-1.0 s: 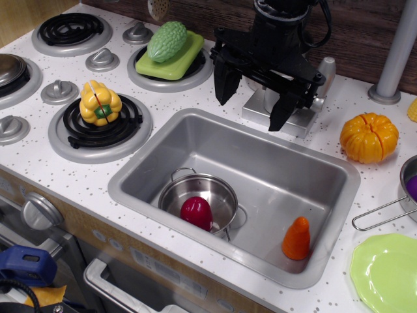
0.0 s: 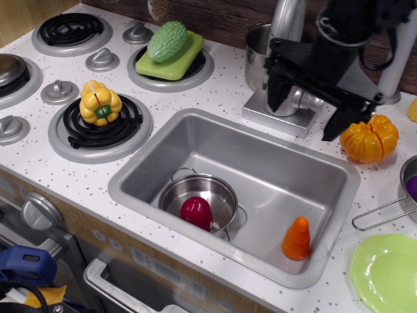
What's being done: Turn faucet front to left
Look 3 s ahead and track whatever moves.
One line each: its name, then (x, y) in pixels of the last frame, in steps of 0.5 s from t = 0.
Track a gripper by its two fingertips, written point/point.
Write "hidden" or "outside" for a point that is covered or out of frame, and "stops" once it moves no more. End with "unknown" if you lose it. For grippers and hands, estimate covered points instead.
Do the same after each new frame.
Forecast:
silver faucet spout: (285, 36) (282, 36) (274, 29) (261, 22) (255, 16) stops
black robot gripper: (272, 111)/(326, 140) (294, 96)/(344, 125) (283, 78)/(327, 108) (253, 64)/(292, 92) (237, 55)/(270, 82) (215, 43)/(245, 67) (223, 38)/(251, 63)

